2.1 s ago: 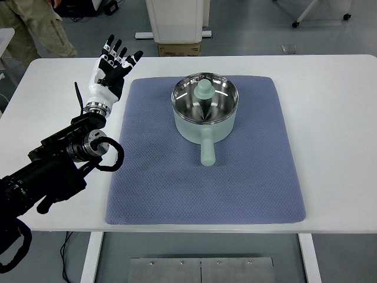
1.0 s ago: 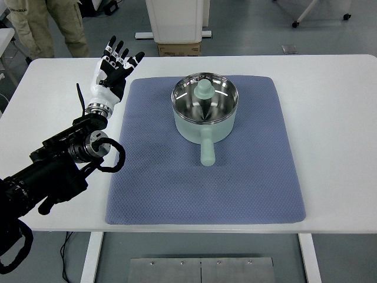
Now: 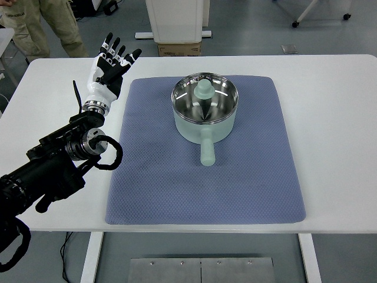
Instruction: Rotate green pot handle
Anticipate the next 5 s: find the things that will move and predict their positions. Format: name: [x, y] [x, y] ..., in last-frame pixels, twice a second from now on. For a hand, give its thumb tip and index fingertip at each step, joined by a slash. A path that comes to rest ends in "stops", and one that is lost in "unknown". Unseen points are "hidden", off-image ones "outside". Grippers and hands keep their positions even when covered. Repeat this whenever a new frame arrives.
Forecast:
black and white robot hand: [140, 51]/[111, 34] [128, 25]/[96, 1] outside outside [199, 43]/[197, 0] [213, 85]/[257, 19] [220, 132]/[292, 80] [198, 166]/[268, 146] [175, 166]/[239, 159] [176, 173]/[238, 172] [169, 178]/[230, 181]

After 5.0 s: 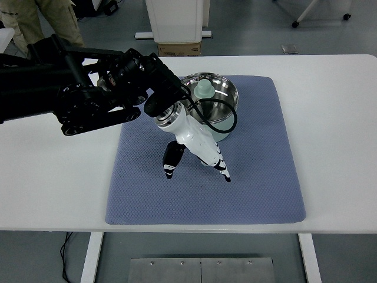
green pot with lid: [205, 113] [203, 113] [199, 112] [195, 110] [191, 109] [189, 108] stops
black and white robot hand: [169, 178]/[229, 181] [158, 165]/[216, 171] [139, 165]/[196, 174] [121, 159]/[176, 170] [105, 152]/[159, 164] [95, 144]/[149, 156] [86, 132]/[140, 142] [85, 132]/[138, 141] [101, 136]/[155, 151] [143, 166]/[199, 180] [199, 171]/[262, 158]

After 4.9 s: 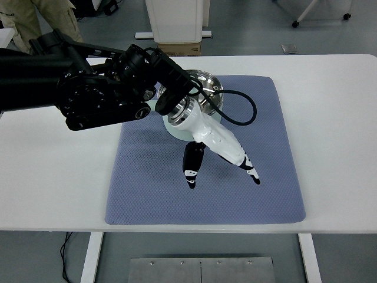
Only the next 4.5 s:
black and white robot hand: [192, 187]/[259, 183] [224, 112]/[275, 65] [216, 42]/[219, 9] [186, 17]/[158, 0] [165, 14]/[133, 0] [167, 46]/[137, 29] [159, 52]/[129, 34] [146, 67]/[119, 46] [140, 69]/[112, 49] [138, 63]/[112, 45]

